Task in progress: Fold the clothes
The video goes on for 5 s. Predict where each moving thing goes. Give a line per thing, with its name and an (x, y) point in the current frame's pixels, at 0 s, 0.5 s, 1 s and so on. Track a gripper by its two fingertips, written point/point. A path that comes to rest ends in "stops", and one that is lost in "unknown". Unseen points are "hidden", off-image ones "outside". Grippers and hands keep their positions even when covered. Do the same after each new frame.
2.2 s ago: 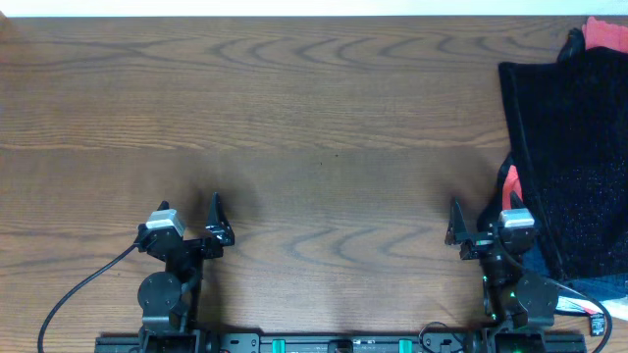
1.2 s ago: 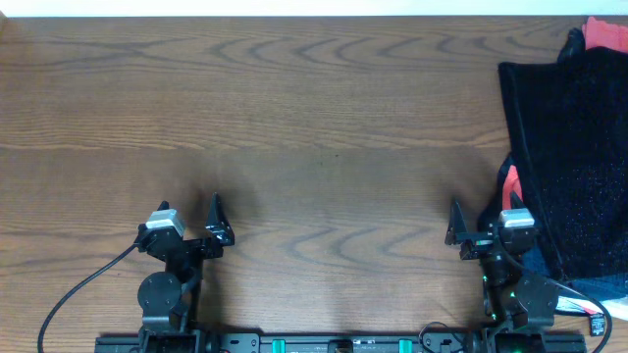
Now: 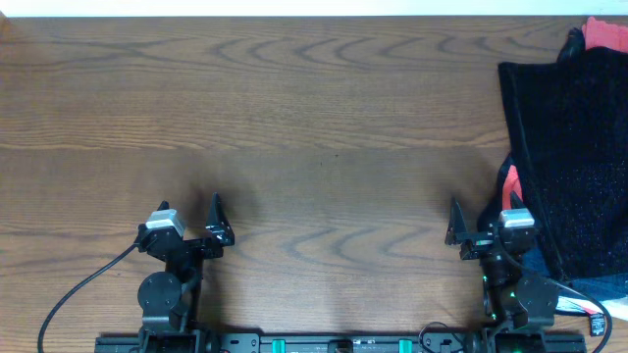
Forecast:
black skirt with silver buttons: (584, 162) (584, 162) (584, 162) (584, 162) (584, 162) (584, 162) (584, 162) (584, 162) (584, 162) (584, 160) (570, 147)
robot's left gripper: (168, 202)/(216, 196) (168, 202)/(216, 196) (168, 202)/(216, 196) (168, 202)/(216, 196) (168, 202)/(216, 196) (176, 214)/(223, 207) stops
robot's right gripper: (454, 198)/(509, 193) (454, 198)/(509, 193) (454, 198)/(509, 193) (454, 198)/(509, 193) (454, 199)/(508, 195) (462, 192)/(515, 195) (506, 207)/(554, 221) (531, 229)/(571, 248) (540, 227)/(562, 238) (548, 226)/(552, 228) (517, 157)/(517, 157)

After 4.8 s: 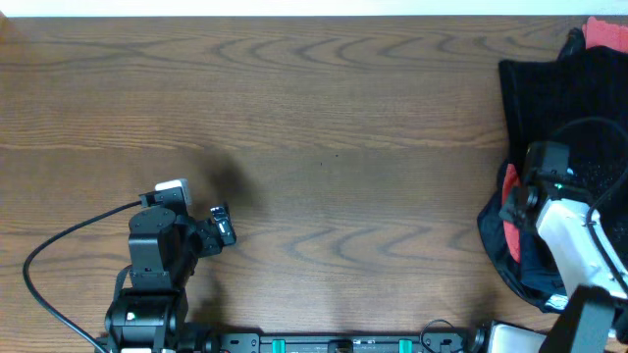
black skirt with silver buttons: (584, 157) (549, 133) (466, 142) (444, 154) (444, 154) (444, 154) (428, 146) (375, 137) (330, 142) (328, 144) (312, 147)
blue denim garment: (603, 230) (586, 226) (555, 217) (546, 214) (546, 214) (546, 214) (542, 213) (536, 212) stops
coral red garment: (589, 118) (575, 118) (519, 129) (501, 130) (501, 130) (501, 130) (497, 131) (489, 132) stops
light grey garment: hidden hidden (569, 117) (546, 116) (546, 116) (546, 116) (541, 115) (532, 113) stops
dark patterned garment: (540, 196) (523, 196) (473, 204) (459, 206) (459, 206) (459, 206) (457, 206) (452, 206) stops
robot's left gripper: (178, 212)/(226, 204) (178, 212)/(226, 204) (178, 212)/(226, 204) (193, 203)/(236, 192) (271, 218)/(307, 213) (337, 234)/(355, 238) (337, 212)/(338, 212) (222, 154)/(224, 154) (206, 202)/(232, 178) (267, 231)/(298, 216) (325, 245)/(335, 240)
robot's right gripper: (532, 214)/(532, 214) (446, 155)/(446, 155) (329, 162)/(338, 157) (427, 161)/(464, 165) (490, 176)/(532, 195) (502, 187)/(545, 208) (528, 225)/(552, 243) (525, 243)/(539, 256) (536, 217)/(552, 233) (488, 180)/(506, 187) (476, 185)/(493, 190)

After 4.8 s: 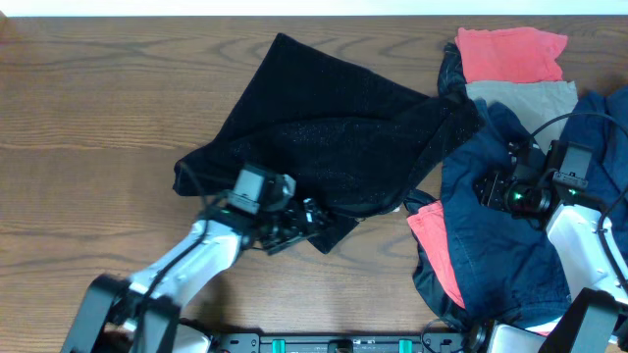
black skirt with silver buttons: (328, 144) (289, 152) (257, 158) (255, 159) (255, 159) (255, 159) (260, 156) (266, 153) (271, 150) stops
blue denim garment: (535, 212) (534, 211) (533, 210) (534, 209) (556, 206) stops
coral red garment: (487, 132) (487, 132) (487, 132) (487, 132) (514, 132) stops
light grey garment: (529, 113) (529, 113) (529, 113) (529, 113) (564, 115) (574, 117) stops
dark patterned garment: (450, 206) (451, 206) (451, 206) (451, 206) (475, 202) stops
robot's left gripper: (301, 237)/(334, 224) (291, 258)/(292, 258) (191, 243)/(192, 242) (191, 245)/(192, 244) (191, 246)/(192, 245) (192, 248)/(193, 247) (192, 248)/(193, 247) (192, 259)/(193, 258) (188, 259)/(189, 258) stops
robot's right gripper: (476, 185)/(493, 190) (483, 191)/(497, 195) (455, 192)/(468, 194) (437, 186)/(453, 185) (498, 171)/(518, 180) (384, 145)/(412, 138) (350, 148)/(370, 139) (372, 116)/(372, 116) (403, 77)/(446, 80) (408, 173)/(444, 172) (415, 194)/(454, 194)

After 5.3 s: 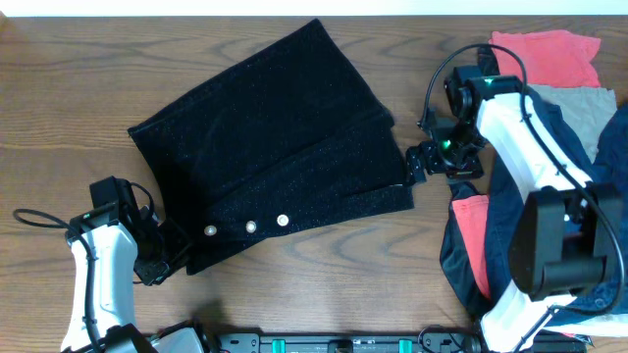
black skirt with silver buttons: (271, 150) (270, 148) (265, 141) (264, 140) (262, 141) (262, 142) (286, 152) (303, 161) (306, 163) (307, 160) (309, 158)
robot's left gripper: (186, 258)/(187, 257) (186, 258)/(187, 257) (187, 257)/(188, 257) (187, 256)/(188, 255) (187, 256)/(187, 255) (187, 256)/(187, 255) (190, 241)/(191, 240) (171, 243)/(202, 214) (194, 287)/(223, 249) (211, 265)/(219, 251) (211, 251)/(212, 249)
robot's right gripper: (408, 184)/(445, 182) (393, 195)/(404, 192) (374, 110)/(374, 110) (363, 101)/(402, 96) (386, 151)/(424, 153) (393, 166)/(400, 167) (419, 176)/(419, 176) (442, 204)/(442, 204) stops

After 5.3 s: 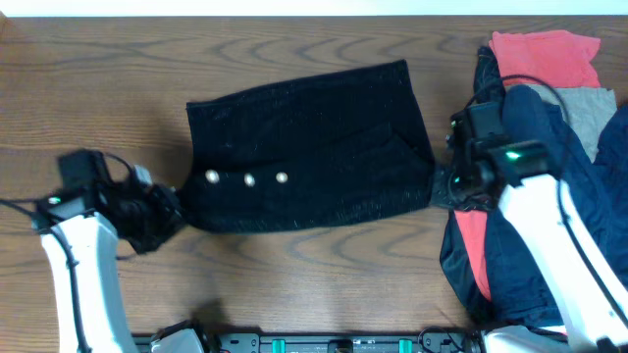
black skirt with silver buttons: (310, 156) (292, 157) (285, 127) (292, 49) (319, 110) (339, 155) (348, 172) (349, 175) (349, 175) (349, 175) (354, 172)
robot's left gripper: (189, 216)/(190, 215) (143, 136)/(144, 135) (106, 76)/(107, 76) (146, 8)/(147, 7) (191, 121)/(192, 121) (239, 234)/(240, 234) (228, 247)/(252, 234) (222, 195)/(250, 185) (208, 185)/(241, 169) stops
robot's right gripper: (441, 195)/(441, 195) (464, 132)/(464, 132) (502, 71)/(502, 71) outside (473, 120)/(473, 120) (489, 191)/(489, 191) (468, 189)/(506, 195) (442, 146)/(467, 146) (409, 122)/(426, 121) (391, 112)/(409, 109) (410, 107)/(410, 107)

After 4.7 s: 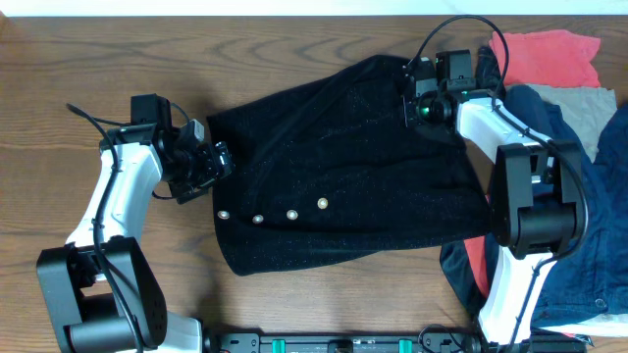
black skirt with silver buttons: (349, 175) (357, 171) (360, 165) (360, 165) (362, 165) (367, 165) (363, 165) (357, 165) (323, 164) stops
robot's left gripper: (208, 186)/(241, 169) (208, 186)/(241, 170) (209, 193)/(241, 176) (232, 211)/(266, 198) (244, 229)/(271, 219) (245, 225)/(277, 212) (265, 217)/(287, 210) (252, 210)/(253, 210) (213, 212)/(239, 195) (216, 227)/(246, 208) (202, 250)/(239, 222)
robot's right gripper: (400, 108)/(400, 108) (449, 82)/(449, 82) (464, 135)/(488, 136) (457, 185)/(470, 186) (475, 193)/(475, 193) (475, 189)/(487, 192) (467, 195)/(477, 197) (461, 200)/(467, 201) (424, 203)/(430, 204) (438, 179)/(452, 182) (446, 197)/(468, 206)

